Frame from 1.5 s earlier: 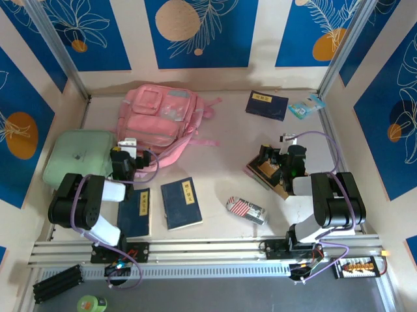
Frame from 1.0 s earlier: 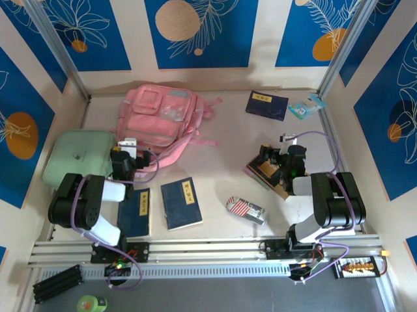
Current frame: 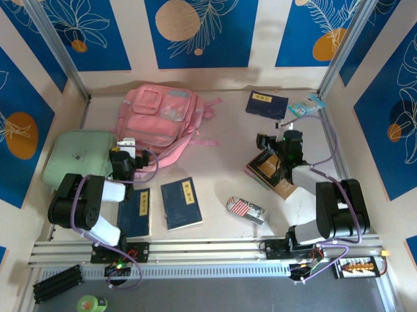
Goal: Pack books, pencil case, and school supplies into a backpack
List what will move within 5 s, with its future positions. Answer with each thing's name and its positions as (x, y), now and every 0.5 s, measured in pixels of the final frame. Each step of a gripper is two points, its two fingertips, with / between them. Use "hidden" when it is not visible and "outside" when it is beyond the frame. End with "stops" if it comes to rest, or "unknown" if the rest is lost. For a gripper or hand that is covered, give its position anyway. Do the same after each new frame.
pink backpack: (160, 125) (160, 125) (160, 125) (163, 127) (187, 126) (195, 126) (195, 125) (194, 125) (183, 123) stops
left gripper: (143, 151)/(114, 150) (145, 146)/(126, 147) (147, 141)/(138, 144) (155, 137)/(149, 142) (170, 128)/(159, 140) (182, 130)/(172, 141) (214, 148)/(205, 154) (219, 151)/(210, 157) (211, 140)/(204, 150) (207, 139)/(201, 148) (209, 137)/(205, 144)
right gripper: (260, 135)/(268, 151) (230, 126)/(240, 140) (200, 116)/(211, 128) (199, 123)/(203, 127) (221, 134)/(223, 137) (224, 136)/(232, 146) (228, 135)/(233, 145) (230, 136)/(233, 144) (218, 135)/(219, 138) (211, 130)/(212, 133) (211, 130)/(212, 133)

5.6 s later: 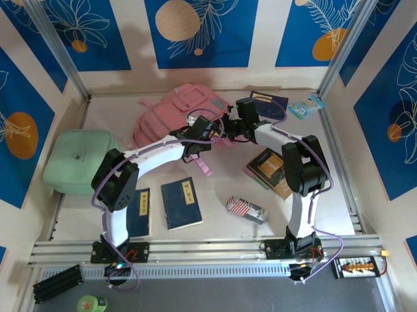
pink backpack: (180, 123) (180, 123) (179, 124) (179, 124) (179, 124) (179, 124) (182, 124) (186, 123) (194, 124) stops
left gripper: (209, 138)/(208, 141) (204, 141)/(203, 143) (185, 151)/(183, 154) (177, 155)/(176, 158) (175, 154)/(174, 157) (172, 155)/(170, 158) (166, 157)/(164, 161) (177, 155)/(173, 162) (195, 153)/(191, 161) (189, 156)/(188, 159) (173, 156)/(171, 159)
right gripper: (211, 130)/(212, 133) (210, 130)/(212, 134) (208, 132)/(210, 135) (209, 132)/(211, 135) (209, 132)/(211, 135) (210, 132)/(212, 134) (214, 131)/(216, 134) (222, 121)/(231, 130) (212, 141)/(223, 154) (208, 145)/(211, 149) (211, 142)/(213, 144)

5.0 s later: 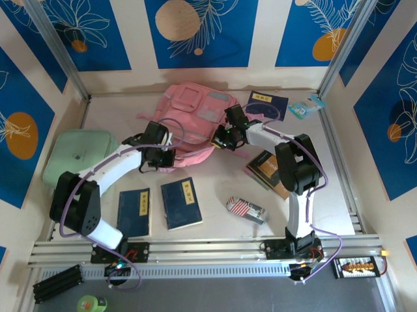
pink backpack: (194, 125) (193, 125) (191, 125) (192, 126) (194, 127) (199, 128) (201, 128) (202, 128) (202, 127) (204, 125) (207, 123)
left gripper: (173, 156)/(171, 159) (177, 158)/(175, 161) (182, 160)/(180, 164) (183, 160)/(181, 164) (182, 158)/(179, 164) (197, 157)/(195, 162) (198, 156)/(196, 159) (187, 153)/(186, 156) (177, 151)/(175, 153) (172, 140)/(170, 143) (169, 130)/(167, 132)
right gripper: (211, 142)/(213, 144) (212, 141)/(214, 143) (214, 140)/(216, 142) (217, 137)/(220, 140) (221, 133)/(227, 139) (224, 140)/(234, 152) (226, 143)/(236, 156) (227, 144)/(234, 152) (229, 145)/(232, 148) (231, 142)/(233, 145) (232, 140)/(234, 142)

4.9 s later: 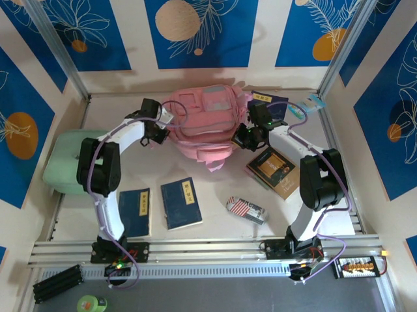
dark blue book with yellow label: (181, 203) (181, 203) (181, 203) (181, 203) (182, 201) (188, 192) (190, 190) (190, 190) (190, 190) (194, 189) (196, 189)
left gripper: (169, 131)/(167, 133) (168, 130)/(165, 133) (162, 134)/(156, 139) (157, 134)/(150, 139) (157, 138)/(149, 144) (165, 147)/(154, 154) (184, 179)/(165, 186) (183, 187)/(170, 191) (185, 188)/(172, 192) (186, 187)/(175, 193) (188, 187)/(181, 194)
right gripper: (232, 140)/(234, 142) (225, 139)/(229, 143) (206, 145)/(213, 149) (182, 175)/(188, 178) (184, 189)/(188, 190) (194, 182)/(197, 183) (199, 177)/(203, 178) (201, 186)/(204, 186) (200, 186)/(203, 186) (202, 185)/(206, 185) (204, 184)/(207, 184)

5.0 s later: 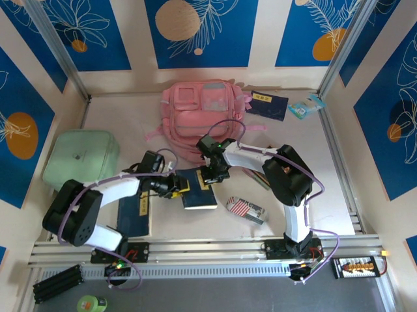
dark blue book with yellow label: (196, 189) (196, 187) (192, 185) (185, 152) (195, 121) (197, 107) (199, 108) (209, 111) (233, 112) (249, 114) (254, 117)
left gripper: (188, 187)/(181, 194) (191, 182)/(185, 189) (188, 183)/(186, 186) (181, 150)/(180, 152) (191, 120)/(190, 123) (194, 107)/(193, 111) (195, 108)/(192, 116) (198, 117)/(192, 129) (205, 135)/(195, 140) (209, 143)/(198, 145) (207, 139)/(201, 141)
right gripper: (204, 184)/(207, 184) (205, 183)/(208, 183) (204, 184)/(207, 184) (209, 151)/(217, 158) (214, 131)/(223, 147) (208, 120)/(212, 138) (204, 117)/(206, 128) (212, 120)/(214, 123) (234, 122)/(235, 125) (248, 124)/(249, 127) (252, 127)/(253, 130)

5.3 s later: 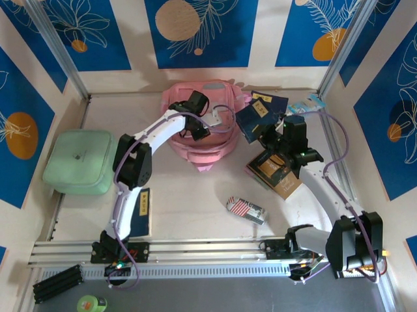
dark blue book with yellow label: (257, 120) (265, 127) (257, 132) (227, 123) (212, 120) (206, 117) (204, 116) hidden hidden hidden hidden
left gripper: (205, 136)/(203, 138) (204, 121)/(202, 123) (206, 113)/(204, 115) (206, 110)/(203, 112) (205, 110)/(202, 112) (204, 109)/(202, 111) (202, 110)/(200, 112) (198, 119)/(192, 122) (192, 132)/(182, 136) (173, 167)/(156, 175) (158, 194)/(135, 205)
right gripper: (254, 129)/(255, 132) (262, 135)/(263, 138) (254, 140)/(256, 143) (227, 131)/(229, 134) (213, 127)/(215, 130) (207, 123)/(211, 131) (211, 123)/(216, 136) (222, 126)/(229, 139) (235, 127)/(246, 137) (227, 128)/(239, 138) (221, 129)/(234, 139)

